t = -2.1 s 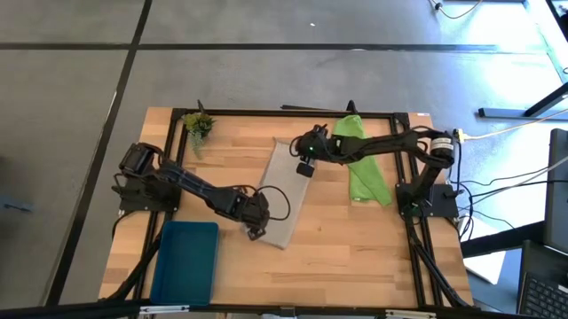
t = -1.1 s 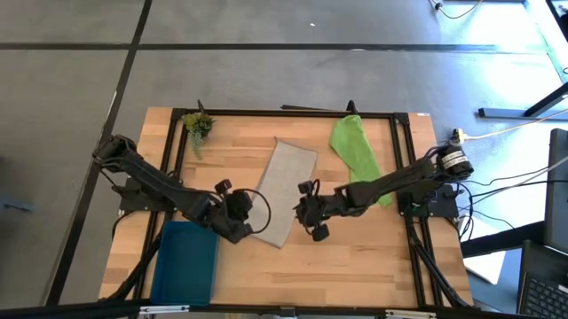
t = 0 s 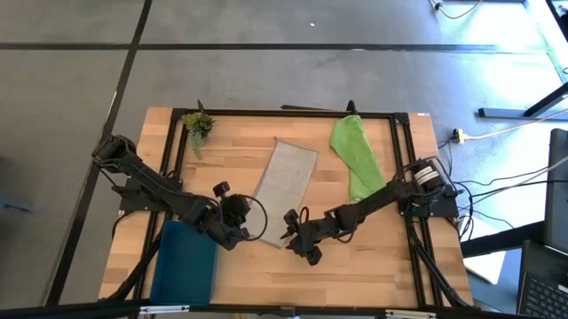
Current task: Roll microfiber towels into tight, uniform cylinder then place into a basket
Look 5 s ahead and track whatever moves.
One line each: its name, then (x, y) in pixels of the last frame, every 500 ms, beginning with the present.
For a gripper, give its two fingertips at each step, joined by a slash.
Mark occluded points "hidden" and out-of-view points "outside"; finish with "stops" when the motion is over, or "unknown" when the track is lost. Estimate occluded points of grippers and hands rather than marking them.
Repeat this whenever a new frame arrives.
grey microfiber towel: (280, 192) (280, 192) (280, 191) (281, 191) (283, 191) (284, 191) (286, 189) (288, 179) (289, 168) (291, 165) (293, 163)
robot's right gripper: (285, 248)/(280, 239) (283, 243)/(278, 234) (279, 234)/(279, 233) (276, 232)/(276, 232) (284, 236)/(284, 236) (287, 237)/(287, 237) (290, 222)/(290, 221) (290, 193)/(291, 193) (296, 162)/(297, 162) (305, 156)/(305, 156) (307, 152)/(308, 151)

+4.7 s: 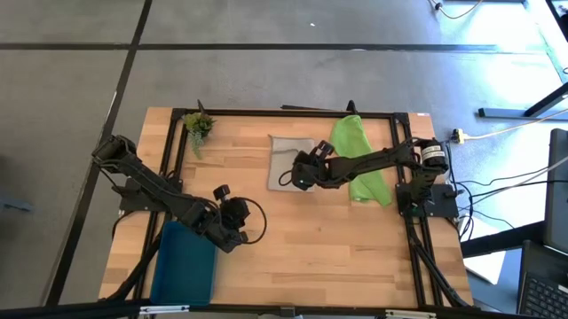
grey microfiber towel: (292, 164) (294, 163) (295, 162) (295, 162) (295, 162) (294, 163) (292, 180) (289, 197) stops
robot's left gripper: (248, 208)/(250, 213) (248, 208)/(250, 213) (250, 197)/(253, 202) (262, 189)/(264, 194) (283, 179)/(284, 184) (282, 179)/(284, 184) (273, 200)/(274, 205) (272, 211)/(272, 216) (271, 207)/(272, 213) (268, 228)/(267, 234) (269, 229)/(268, 235)
robot's right gripper: (306, 156)/(306, 155) (306, 154)/(309, 150) (309, 156)/(314, 149) (323, 182)/(327, 173) (327, 194)/(328, 185) (327, 201)/(328, 192) (328, 203)/(329, 194) (328, 208)/(330, 198) (327, 208)/(329, 199) (324, 210)/(326, 201) (318, 212)/(319, 202)

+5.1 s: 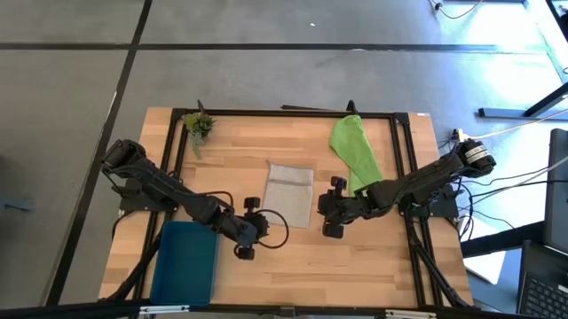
robot's left gripper: (269, 228)/(269, 234) (269, 227)/(269, 231) (264, 222)/(263, 228) (257, 223)/(255, 229) (261, 220)/(260, 226) (267, 220)/(266, 226) (267, 217)/(266, 223) (266, 215)/(266, 221) (265, 217)/(265, 220) (266, 218)/(266, 218) (268, 215)/(268, 215)
robot's right gripper: (317, 212)/(318, 202) (317, 212)/(318, 202) (313, 215)/(313, 205) (309, 231)/(306, 221) (303, 227)/(301, 218) (302, 225)/(301, 216) (302, 220)/(302, 219) stops

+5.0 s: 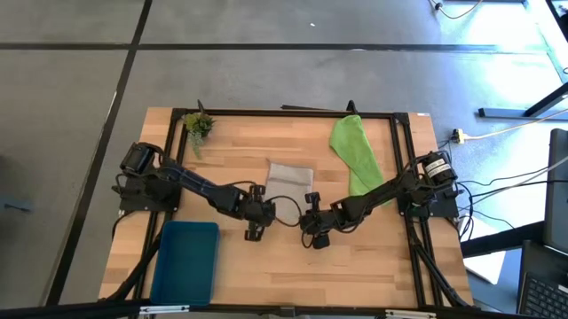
grey microfiber towel: (288, 193) (290, 192) (292, 191) (294, 189) (296, 188) stops
robot's left gripper: (268, 215)/(268, 215) (267, 215)/(267, 215) (275, 204)/(275, 204) (277, 194)/(277, 194) (279, 189)/(279, 189) (283, 187)/(283, 187) (284, 186)/(284, 186) (281, 187)/(281, 187) (279, 189)/(279, 189) (277, 194)/(277, 194) (275, 199)/(275, 199)
robot's right gripper: (302, 220)/(302, 220) (302, 220)/(302, 220) (302, 220)/(302, 220) (302, 221)/(302, 220) (302, 221)/(302, 220) (302, 220)/(302, 220) (302, 221)/(302, 220) (301, 220)/(301, 219) (300, 219)/(299, 219) (302, 215)/(302, 214) (306, 205)/(306, 204)

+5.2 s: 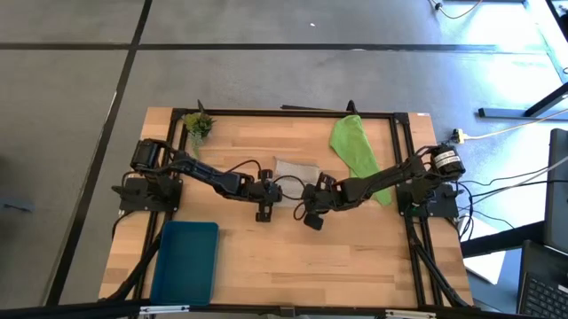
grey microfiber towel: (295, 184) (290, 188) (285, 191) (281, 195) stops
robot's left gripper: (275, 201)/(275, 201) (274, 201)/(274, 201) (273, 204)/(273, 204) (269, 215)/(269, 215) (268, 219)/(268, 219) (269, 218)/(269, 218) (264, 208)/(264, 208) (262, 206)/(262, 206) (262, 203)/(262, 206) (260, 199)/(260, 204) (268, 208)/(268, 213)
robot's right gripper: (308, 202)/(309, 201) (308, 196)/(309, 195) (308, 199)/(308, 198) (301, 215)/(301, 214) (300, 203)/(300, 202) (300, 203)/(301, 202) (301, 203)/(301, 202) (301, 204)/(301, 203) (297, 205)/(298, 201) stops

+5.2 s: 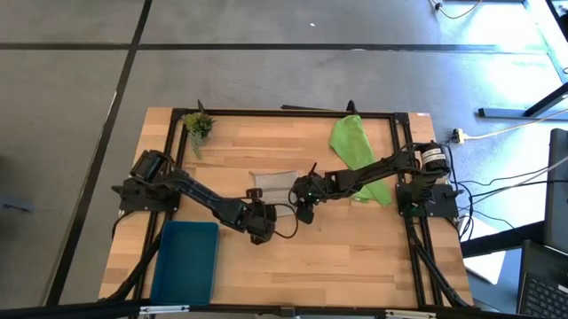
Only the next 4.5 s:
robot's right gripper: (295, 205)/(298, 197) (302, 193)/(305, 185) (306, 216)/(305, 207) (297, 210)/(296, 201) (298, 209)/(298, 208) (298, 211)/(298, 211) (300, 217)/(299, 216) stops

